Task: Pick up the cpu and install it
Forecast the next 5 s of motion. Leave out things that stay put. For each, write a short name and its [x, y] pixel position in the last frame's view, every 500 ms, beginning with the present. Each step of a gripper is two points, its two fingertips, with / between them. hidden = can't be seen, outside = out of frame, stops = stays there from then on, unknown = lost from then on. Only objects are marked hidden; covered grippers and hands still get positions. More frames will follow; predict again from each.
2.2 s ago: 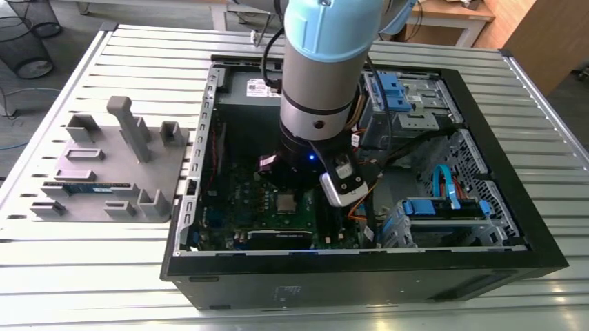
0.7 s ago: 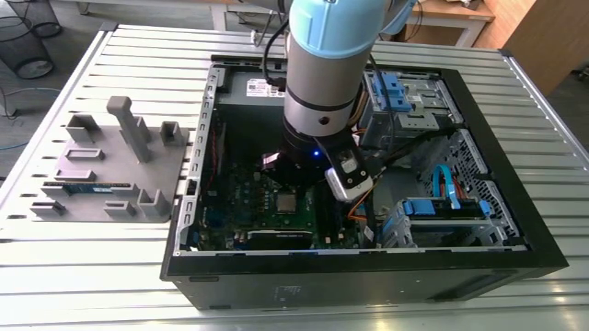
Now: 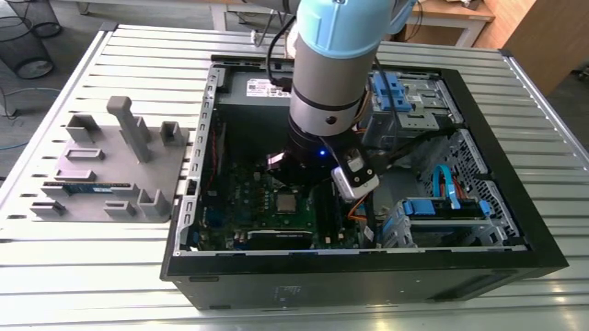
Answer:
gripper: [308, 195]/[307, 195] [309, 195]/[309, 195] [309, 194]/[308, 194] [309, 193]/[308, 193] [312, 193]/[312, 193] [316, 193]/[316, 193] [316, 191]/[316, 191] [316, 187]/[315, 187] [316, 184]/[315, 184] stops

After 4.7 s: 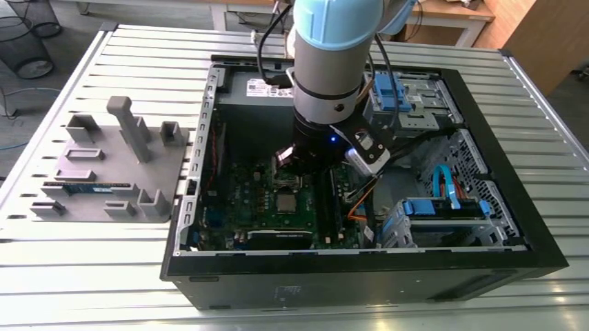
gripper: [317, 182]/[317, 182] [318, 180]/[318, 180] [319, 179]/[318, 179] [319, 179]/[318, 179] [319, 179]/[318, 179] [319, 177]/[319, 177] [319, 175]/[319, 175] [319, 172]/[319, 172] stops

